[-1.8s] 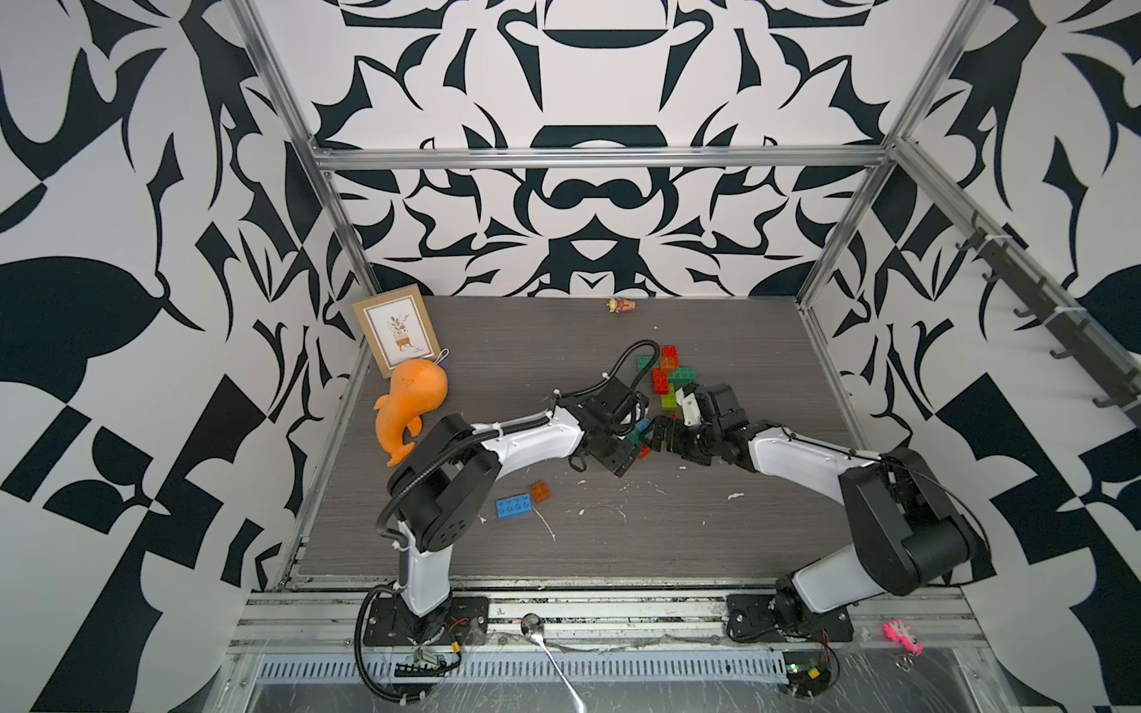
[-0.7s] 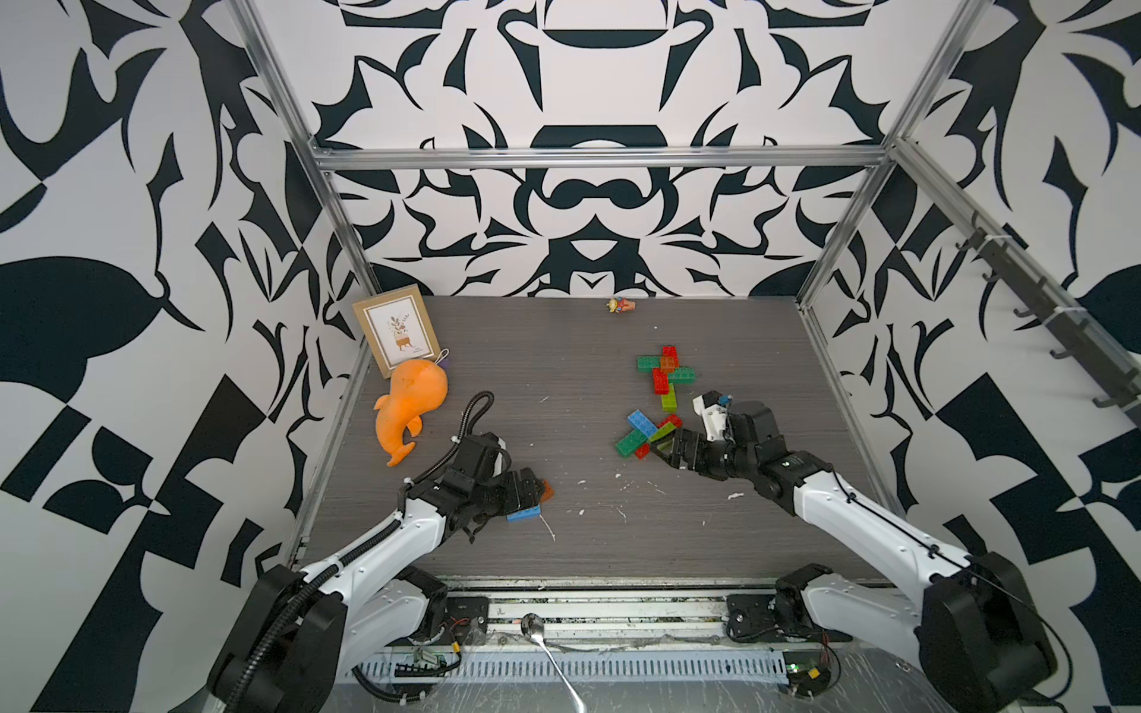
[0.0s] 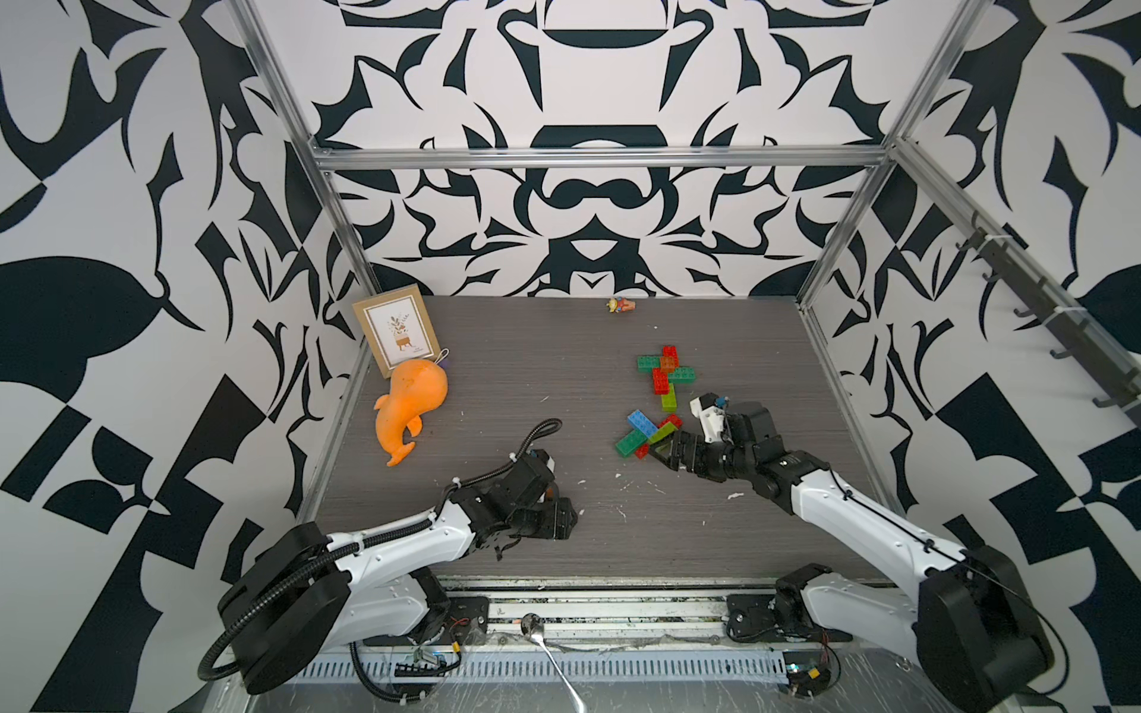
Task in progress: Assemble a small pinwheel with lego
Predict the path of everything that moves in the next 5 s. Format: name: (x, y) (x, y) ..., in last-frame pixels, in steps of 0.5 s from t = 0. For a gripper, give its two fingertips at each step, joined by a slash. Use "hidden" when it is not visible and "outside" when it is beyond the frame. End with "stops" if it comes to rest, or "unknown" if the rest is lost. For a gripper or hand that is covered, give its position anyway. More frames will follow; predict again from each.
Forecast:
blue lego brick: hidden hidden hidden (636, 508) (633, 504) (621, 492) (606, 476) (596, 478) (599, 485) (603, 490) (616, 478)
robot's left gripper: (543, 519)/(576, 521) (566, 519)/(585, 526) (630, 503)/(644, 519) (615, 510)/(632, 535) (622, 508)/(637, 529) (624, 511)/(635, 527) (597, 476)/(606, 491) (584, 470)/(588, 487) (590, 479)/(592, 497) stops
robot's right gripper: (650, 449)/(679, 457) (654, 449)/(681, 455) (658, 446)/(687, 452) (661, 450)/(690, 455) (660, 454)/(689, 459) (659, 451)/(687, 455) (634, 457)/(660, 437) (615, 494)/(625, 458) (609, 501)/(614, 469) (607, 500)/(608, 478) (608, 500)/(609, 482)

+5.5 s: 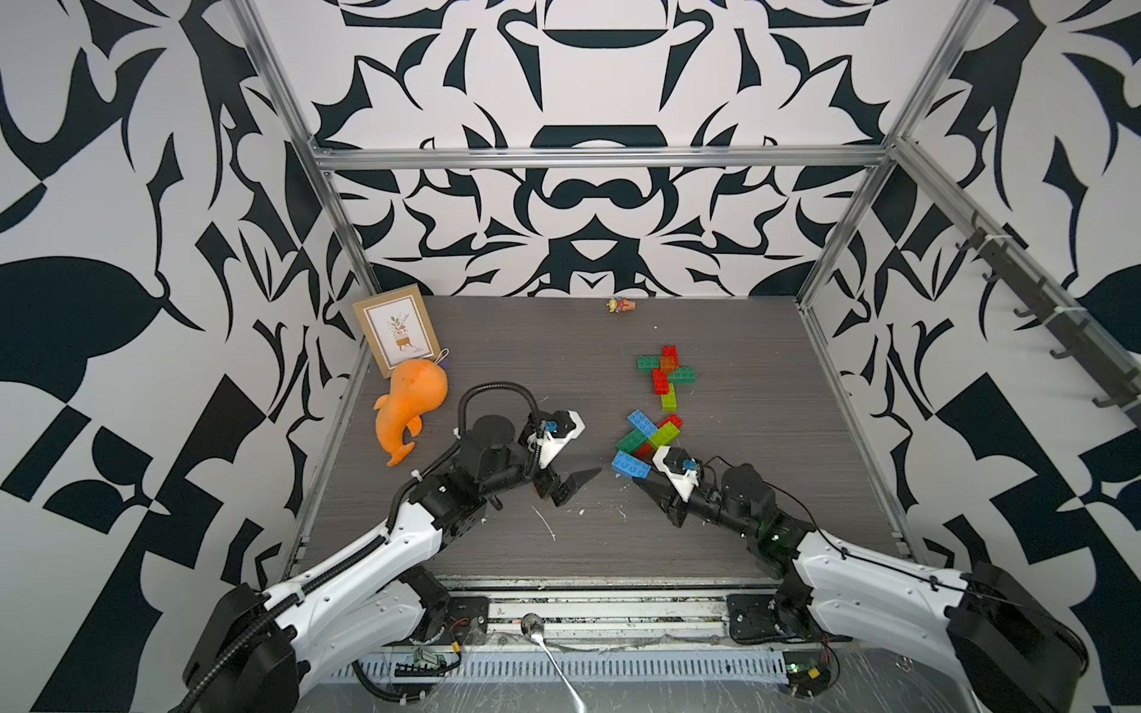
blue lego brick: (629, 465) (641, 462) (651, 459) (653, 455) stops
robot's left gripper: (572, 423)/(599, 469) (555, 414)/(592, 441) (567, 416)/(602, 441) (569, 424)/(604, 447) (583, 422)/(609, 437) (630, 440)/(636, 444) (639, 436)/(641, 437) (640, 434)/(641, 435) stops
robot's right gripper: (637, 479)/(644, 465) (657, 471)/(668, 463) (656, 469)/(666, 462) (655, 463)/(666, 456) (648, 457)/(659, 450) (645, 456)/(656, 449) (644, 455)/(654, 448) (644, 455)/(655, 448) (643, 454)/(654, 447) (644, 455)/(655, 448) (639, 457)/(674, 437)

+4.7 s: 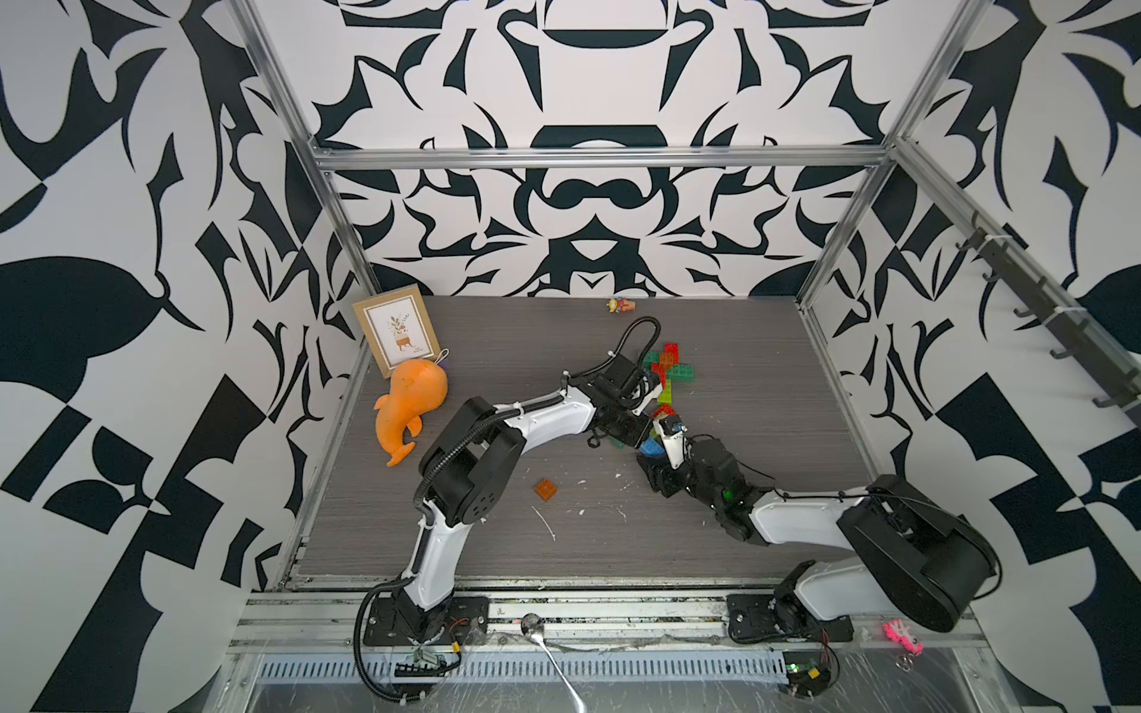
robot's left gripper: (644, 436)/(645, 436) (648, 429)/(649, 429) (559, 443)/(598, 457) (536, 489)/(567, 498) (541, 496)/(568, 505) (556, 494)/(585, 507) (561, 492)/(584, 501) stops
robot's right gripper: (639, 457)/(663, 443) (645, 444)/(681, 425) (652, 401)/(693, 397) (646, 426)/(684, 422) (643, 431)/(677, 427) (641, 433)/(674, 429) (640, 434)/(673, 431) stops

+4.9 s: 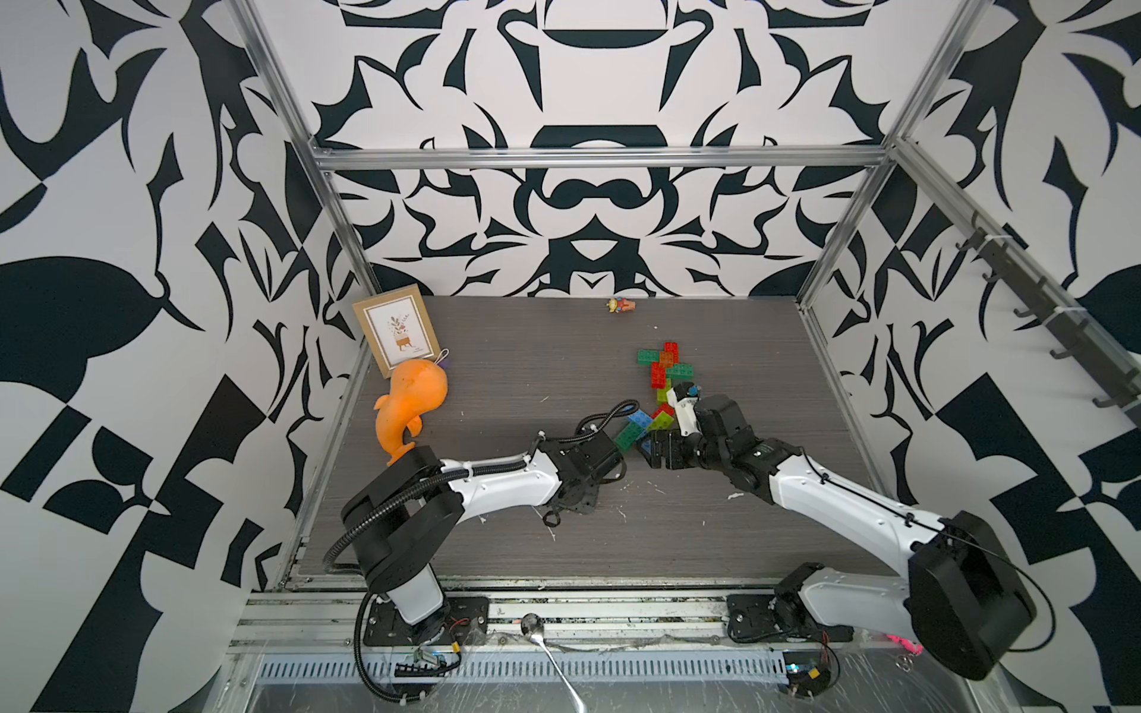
blue lego brick: (653, 447) (653, 447) (653, 447) (628, 455) (620, 460) stops
blue, green, lime and red lego assembly: (642, 426) (642, 426) (642, 426) (622, 435) stops
robot's left gripper: (565, 492)/(581, 497) (574, 491)/(590, 496) (572, 484)/(588, 488) (569, 481)/(584, 486) (603, 455)/(617, 464) (614, 432)/(623, 444) stops
robot's right gripper: (637, 443)/(669, 440) (637, 415)/(672, 413) (637, 406)/(670, 408) (619, 419)/(648, 418) (635, 400)/(668, 401) (657, 436)/(690, 434) stops

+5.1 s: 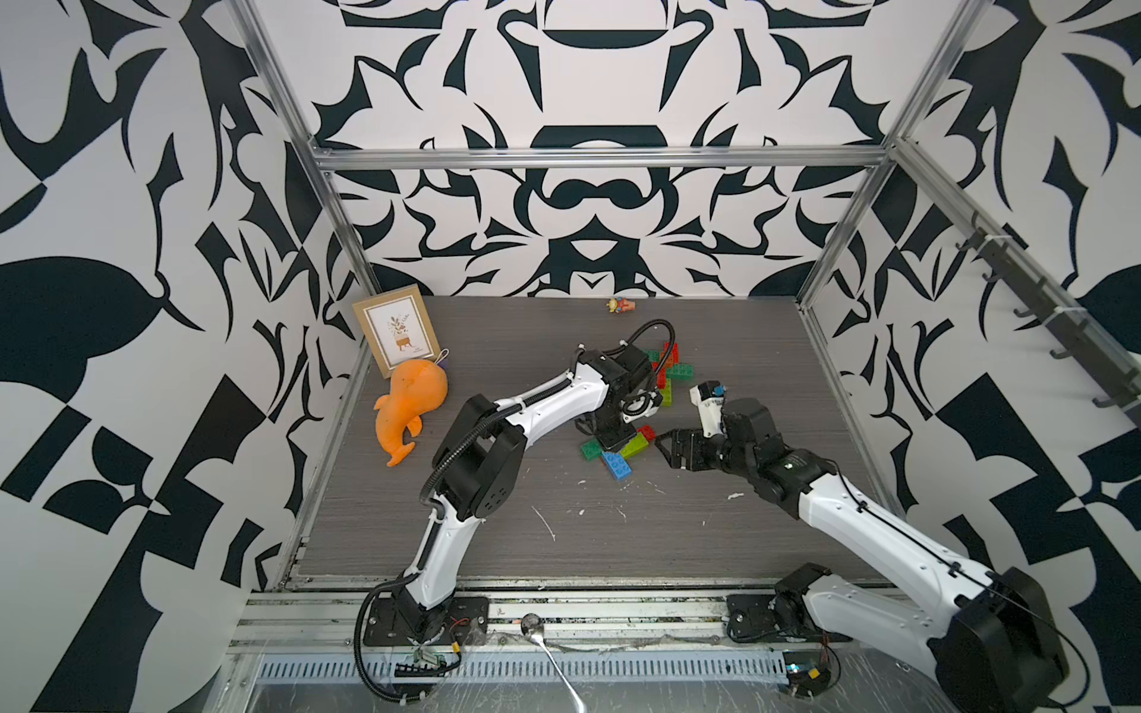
blue lego brick: (617, 463) (617, 463) (617, 463) (617, 463) (617, 463) (617, 463) (617, 463) (616, 463) (613, 461) (604, 448) (604, 438)
robot's left gripper: (609, 438)/(617, 450) (610, 440)/(618, 452) (609, 435)/(619, 451) (611, 424)/(621, 435) (616, 437)/(617, 438) (617, 439)/(618, 440) (610, 407)/(631, 423) (552, 458)/(589, 473) (542, 485)/(578, 496) (539, 470)/(576, 485) (537, 471)/(575, 486)
robot's right gripper: (656, 439)/(688, 437) (656, 440)/(688, 437) (656, 440)/(688, 437) (656, 440)/(689, 437) (656, 440)/(688, 437) (657, 441)/(689, 437) (657, 438)/(683, 437) (634, 407)/(634, 407) (629, 411)/(629, 411) (649, 457)/(649, 457) (632, 480)/(632, 480)

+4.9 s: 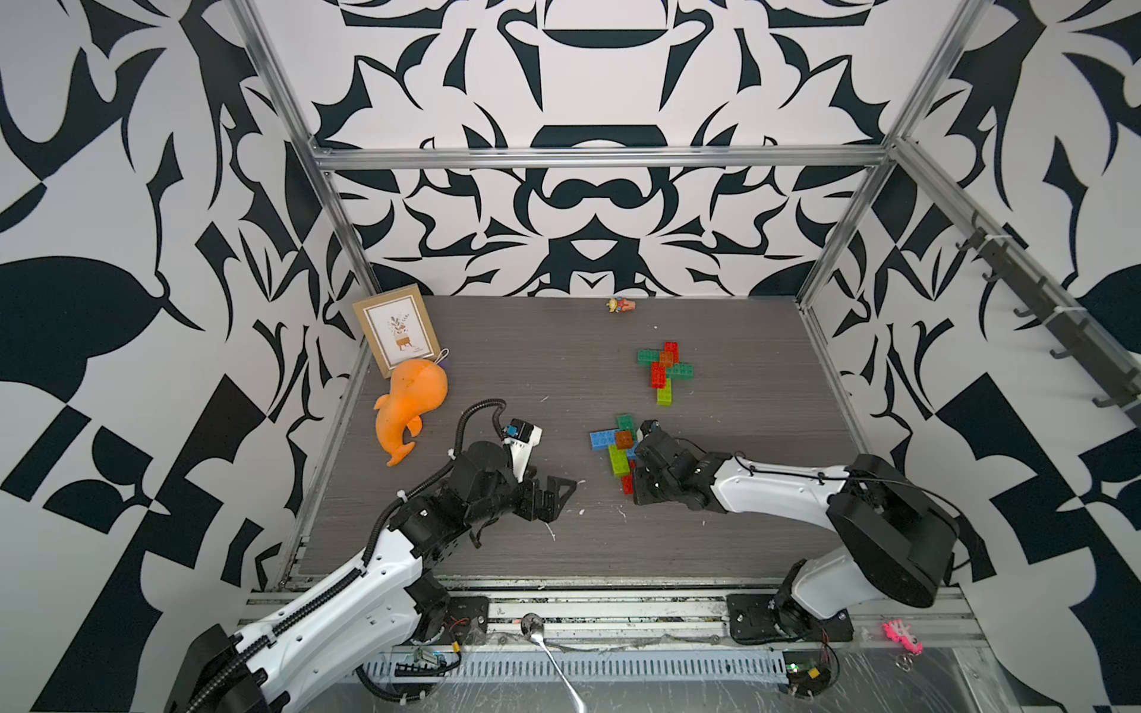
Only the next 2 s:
robot's left gripper: (537, 471)/(575, 486) (529, 466)/(570, 475) (441, 410)/(492, 402) (423, 417)/(469, 411) (423, 402)/(468, 397)
robot's right gripper: (638, 482)/(638, 482) (636, 475)/(636, 475) (713, 390)/(760, 398) (738, 417)/(784, 424) (732, 407)/(776, 413)

